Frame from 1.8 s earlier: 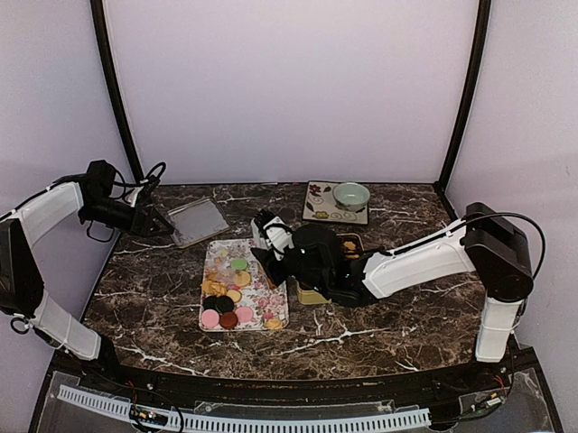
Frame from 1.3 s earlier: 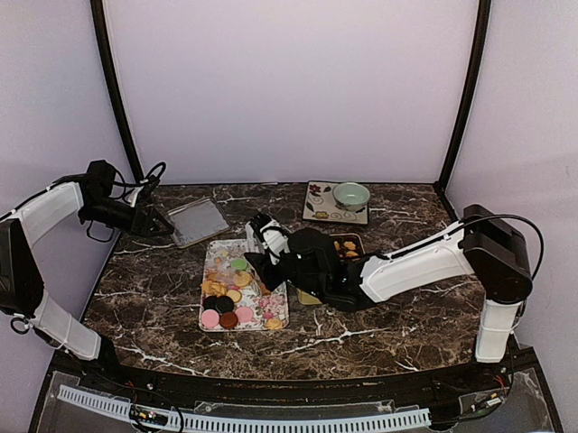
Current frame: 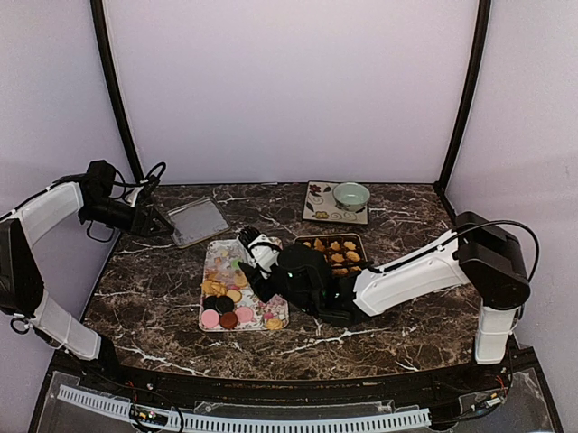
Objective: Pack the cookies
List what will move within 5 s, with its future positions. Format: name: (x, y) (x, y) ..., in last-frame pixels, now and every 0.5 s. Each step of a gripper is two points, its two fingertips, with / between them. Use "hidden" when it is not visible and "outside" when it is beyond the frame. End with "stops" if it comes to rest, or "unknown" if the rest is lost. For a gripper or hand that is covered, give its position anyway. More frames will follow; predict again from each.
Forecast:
serving tongs: (253, 267) (253, 263) (254, 260) (256, 258) (275, 242) (297, 248) (302, 247) (304, 248) (305, 248) (295, 234) (265, 228)
golden flower-shaped cookie: hidden hidden (263, 290) (264, 290) (280, 274) (303, 279) (306, 277) (309, 280) (309, 284) (308, 286) hidden
robot's right gripper: (240, 264)/(254, 252) (245, 257)/(257, 248) (247, 256)/(260, 247) (249, 253)/(260, 246) (266, 235)/(277, 227) (293, 239)/(305, 232) (296, 237)/(310, 230) (299, 238)/(315, 229) (300, 237)/(311, 230) (296, 232)/(308, 225) (232, 224)/(246, 214)

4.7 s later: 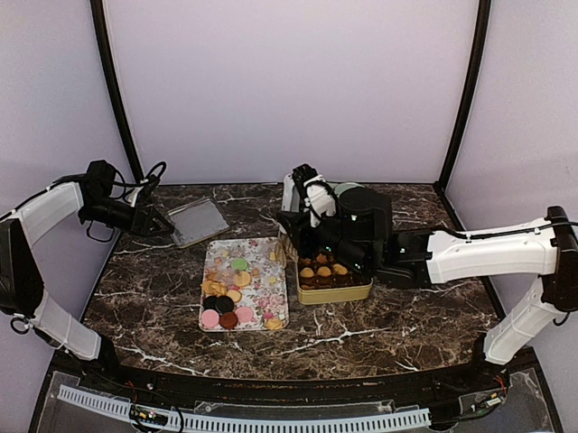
serving tongs: (285, 221) (246, 235) (207, 249) (203, 258) (207, 250) (210, 240) (202, 254) (200, 255) (202, 256) (208, 256) (212, 253)
golden leaf-shaped cookie: (220, 290) (220, 290) (220, 290) (224, 289) (236, 287) (249, 284) stops
golden swirl cookie: (217, 286) (217, 286) (217, 286) (222, 285) (236, 281) (251, 276) hidden hidden hidden hidden hidden
orange chip cookie: (208, 285) (209, 285) (209, 285) (211, 283) (213, 280) (216, 277) (215, 276) (215, 275) stops
large round tan biscuit: (242, 279) (242, 279) (242, 279) (242, 279) (254, 275) (268, 271) hidden hidden hidden hidden hidden
robot's left gripper: (160, 229)/(173, 230) (157, 230)/(171, 232) (156, 233)/(169, 236) (155, 234)/(169, 237) (157, 237)/(169, 240) (157, 237)/(169, 240) (157, 237)/(169, 240) (157, 237)/(169, 240) (164, 243)/(173, 243) stops
robot's right gripper: (277, 214)/(290, 207) (209, 241)/(222, 230) (190, 243)/(201, 233) (192, 252)/(200, 245) (226, 244)/(234, 238) (210, 230)/(225, 220) (195, 252)/(209, 241) (191, 245)/(202, 236) (191, 243)/(198, 237) (198, 241)/(205, 236) (208, 239)/(214, 235)

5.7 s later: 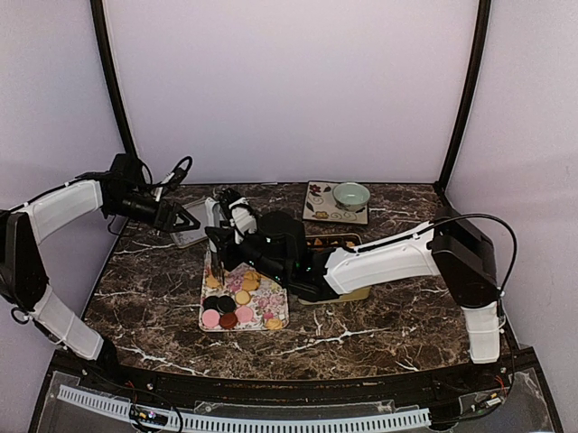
serving tongs: (215, 244) (214, 253) (212, 256) (212, 254) (212, 254) (212, 253) (211, 254) (213, 256) (220, 249) (276, 244) (324, 243)
golden leaf-shaped cookie: (212, 281) (214, 280) (215, 279) (216, 280) (217, 280) (216, 280) (215, 280) (215, 282) (217, 275) (272, 271) (321, 272)
robot's left gripper: (188, 222)/(198, 225) (201, 224)/(210, 228) (207, 227)/(214, 233) (209, 233)/(215, 239) (204, 228)/(212, 235) (176, 221)/(187, 224) (175, 221)/(185, 225) stops
robot's right gripper: (207, 228)/(213, 224) (207, 243)/(215, 237) (203, 248)/(216, 238) (200, 248)/(213, 238) (204, 244)/(214, 236) (201, 238)/(211, 231) (200, 243)/(212, 234) (200, 245)/(208, 239) (208, 238)/(215, 233) (282, 207)/(290, 201) (316, 227)/(323, 222)

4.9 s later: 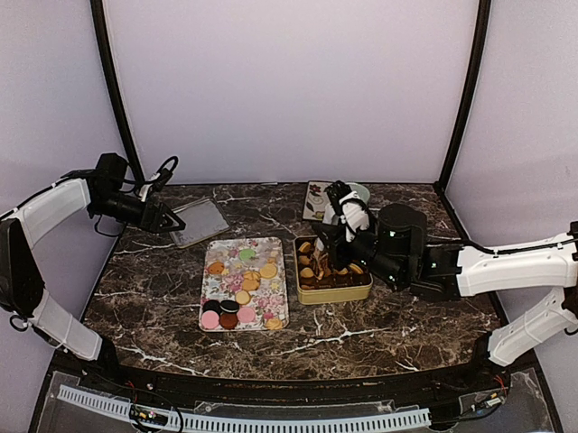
serving tongs: (324, 241) (325, 248) (325, 250) (312, 240) (294, 228) (253, 245) (232, 260) (233, 267) (241, 273) (243, 274) (234, 272)
golden leaf-shaped cookie: (321, 270) (324, 278) (326, 281) (326, 282) (325, 283) (325, 283) hidden hidden hidden hidden hidden
robot's left gripper: (172, 223)/(184, 226) (172, 223)/(184, 227) (172, 223)/(184, 227) (172, 223)/(184, 227) (168, 222)/(180, 225) (160, 223)/(174, 224) (163, 230)/(176, 231) stops
robot's right gripper: (314, 223)/(322, 218) (314, 231)/(322, 225) (312, 234)/(320, 227) (314, 237)/(324, 228) (289, 207)/(299, 198) (230, 239)/(239, 230) (216, 252)/(225, 242) (220, 254)/(230, 243) (230, 263)/(240, 252) (235, 264)/(245, 253) (224, 261)/(234, 251)

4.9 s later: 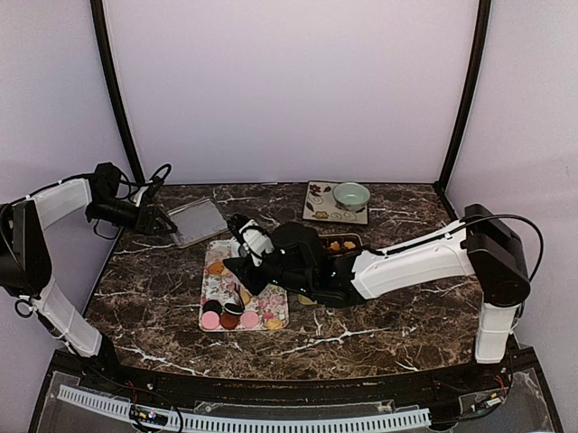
serving tongs: (235, 273) (232, 264) (235, 250) (235, 251) (238, 254) (245, 254) (270, 242) (311, 226) (331, 240) (336, 237) (299, 233)
golden leaf-shaped cookie: hidden (254, 284) (254, 283) (253, 283) (253, 283) (255, 284) (276, 271) (311, 256) (334, 272) (342, 281) (343, 282)
robot's right gripper: (224, 262)/(234, 252) (218, 256)/(227, 248) (222, 241)/(231, 233) (237, 226)/(245, 220) (226, 239)/(237, 230) (234, 241)/(245, 232) (246, 232)/(255, 224) (315, 212)/(325, 205) (328, 224)/(339, 218) (331, 222)/(345, 214) (287, 207)/(300, 199)

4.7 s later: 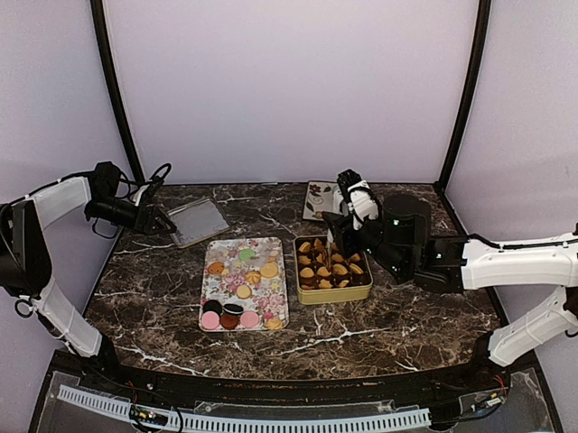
serving tongs: (334, 231) (273, 235) (248, 240) (248, 246) (248, 251) (251, 254) (246, 252) (241, 247) (242, 247) (242, 249) (255, 255)
robot's right gripper: (325, 214)/(338, 206) (255, 214)/(267, 206) (228, 223)/(240, 215) (228, 228)/(239, 220) (234, 233)/(244, 225) (239, 246)/(250, 237) (236, 243)/(247, 234) (229, 236)/(239, 227) (232, 232)/(242, 223) (230, 237)/(240, 229) (246, 243)/(256, 235)

